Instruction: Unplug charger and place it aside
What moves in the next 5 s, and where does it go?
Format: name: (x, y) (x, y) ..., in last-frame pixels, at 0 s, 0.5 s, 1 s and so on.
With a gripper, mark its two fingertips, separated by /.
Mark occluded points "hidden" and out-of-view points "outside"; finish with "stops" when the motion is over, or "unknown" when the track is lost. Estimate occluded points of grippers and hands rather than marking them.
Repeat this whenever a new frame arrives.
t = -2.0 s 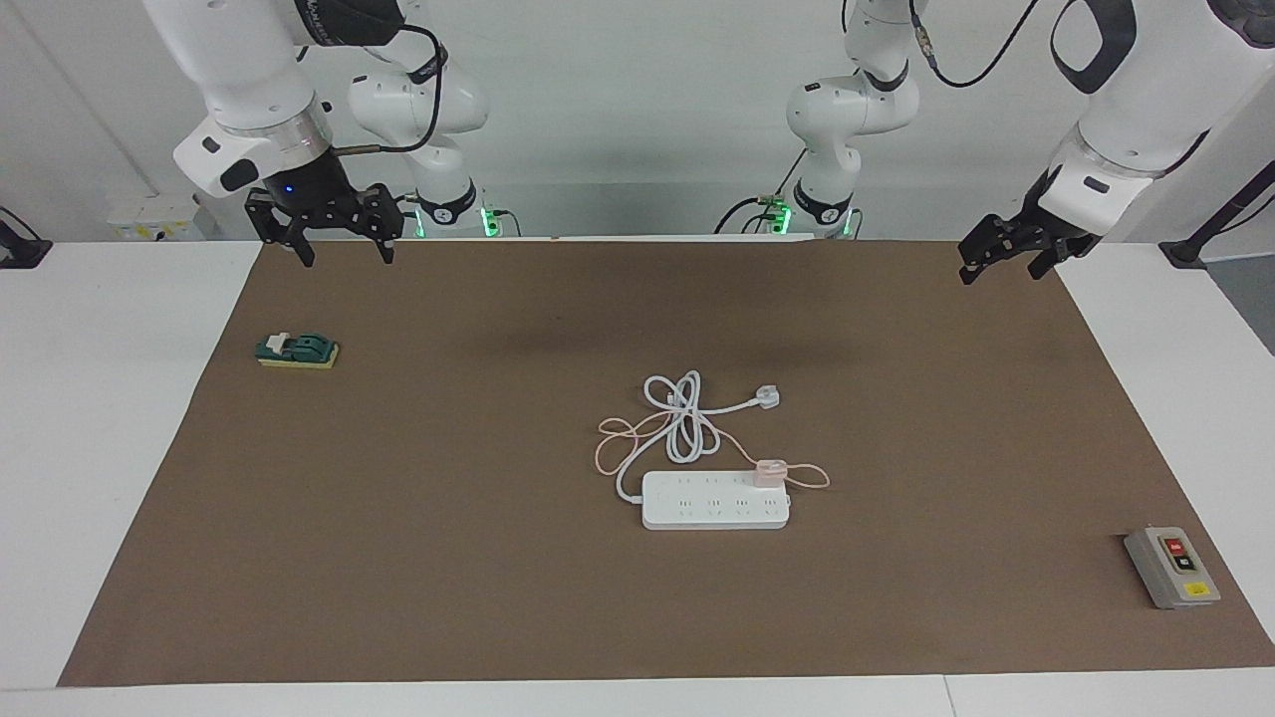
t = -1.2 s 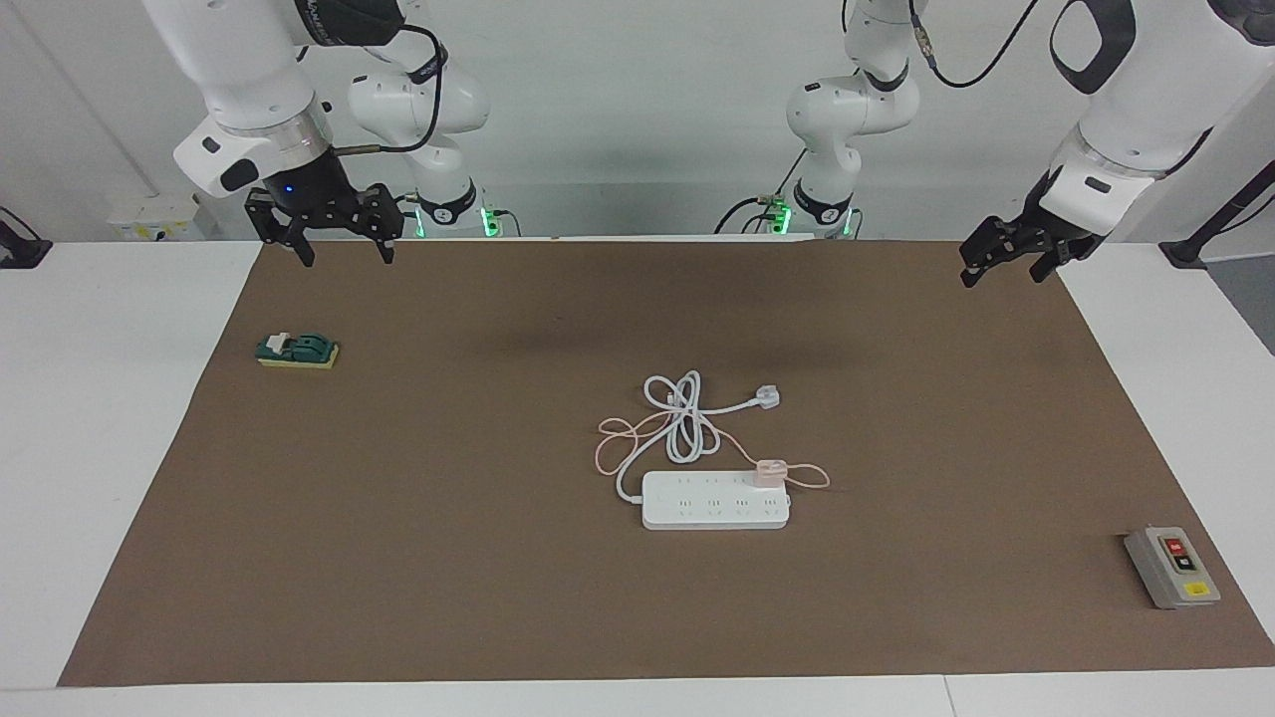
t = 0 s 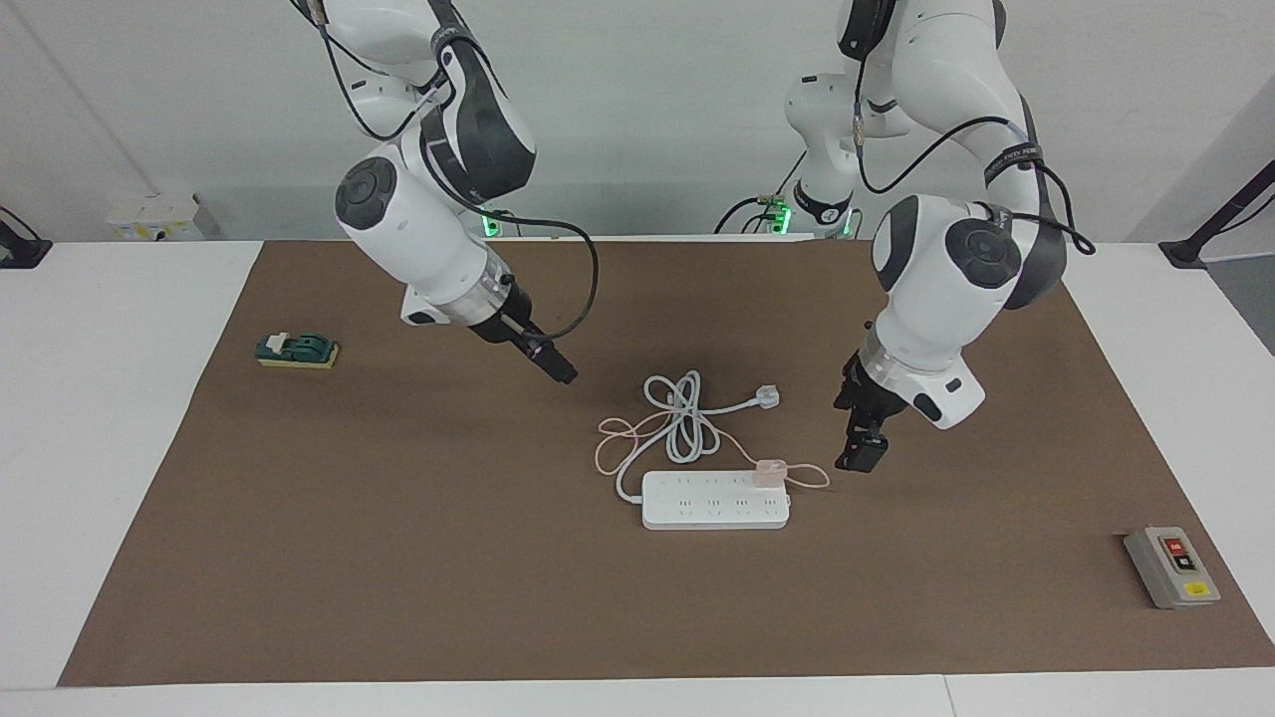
pink charger: (769, 474) (769, 474) (769, 474) (769, 473) (774, 469) (796, 466) (898, 436) (992, 404) (968, 404) stops
robot's left gripper: (851, 460)/(850, 405) (795, 486)/(786, 434) (780, 488)/(773, 438) (779, 483)/(775, 459) (779, 479)/(777, 463) (799, 475)/(796, 459) (904, 436)/(902, 419) (1011, 408)/(1013, 393) (1007, 410)/(1025, 371) (1002, 366)/(1049, 343) (990, 308)/(1047, 294)
robot's right gripper: (527, 334)/(562, 365) (654, 412)/(665, 462) (668, 455)/(676, 508) (677, 455)/(688, 507) (671, 465)/(684, 517) (669, 471)/(682, 520) (669, 471)/(681, 521) (664, 463)/(676, 515) (545, 397)/(574, 440) (463, 364)/(508, 389) (463, 364)/(508, 389)

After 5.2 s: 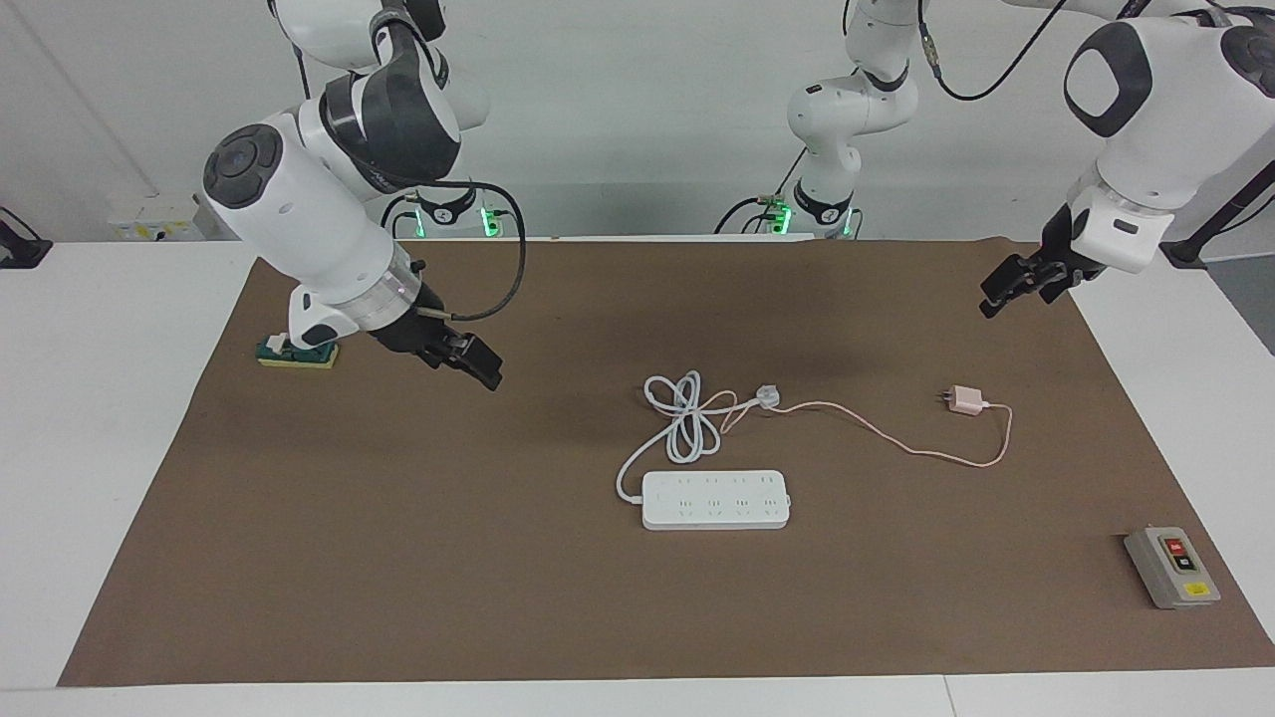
robot's left gripper: (978, 298)/(1039, 289) (970, 277)/(1034, 272) (943, 288)/(1007, 285) stops
robot's right gripper: (456, 364)/(504, 386) (444, 365)/(496, 383) (444, 365)/(496, 383) (428, 365)/(485, 379) (424, 366)/(481, 378) (424, 366)/(481, 378) (411, 366)/(472, 373) (308, 303)/(378, 297) (323, 307)/(391, 300) stops

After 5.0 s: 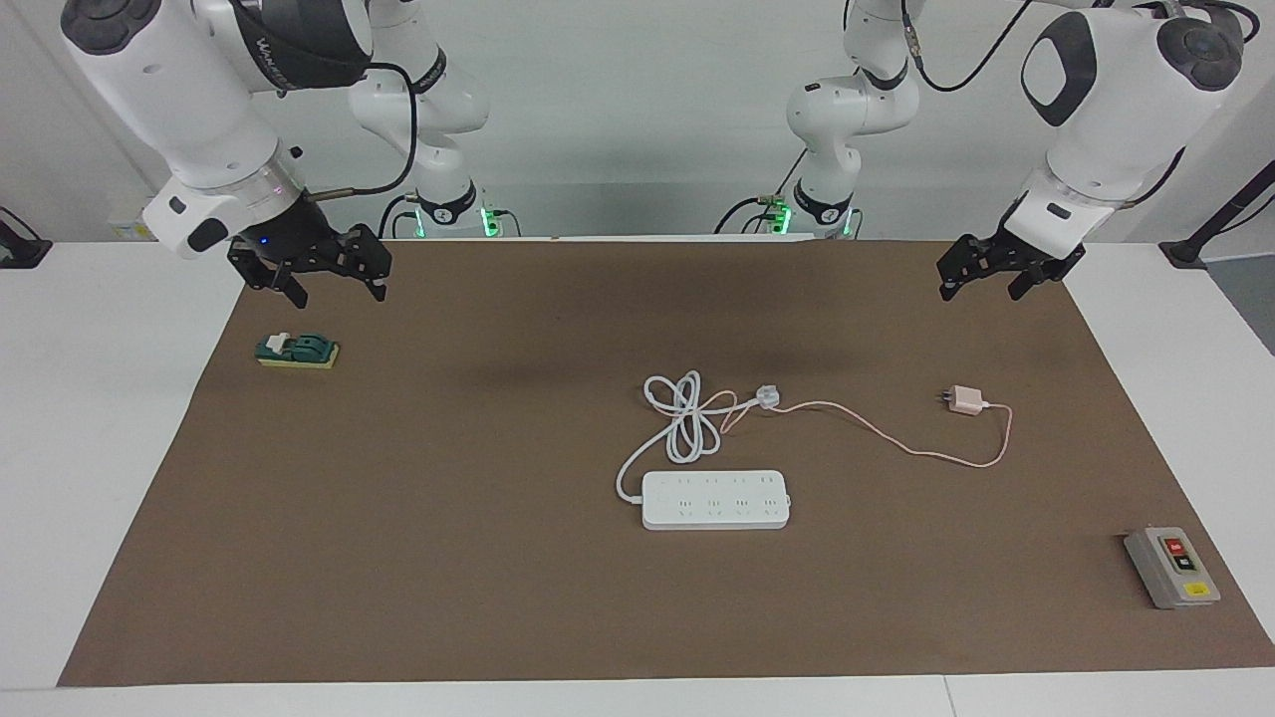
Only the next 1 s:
robot's right gripper: (318, 306)/(387, 299) (314, 304)/(383, 298) (288, 288)/(361, 284)

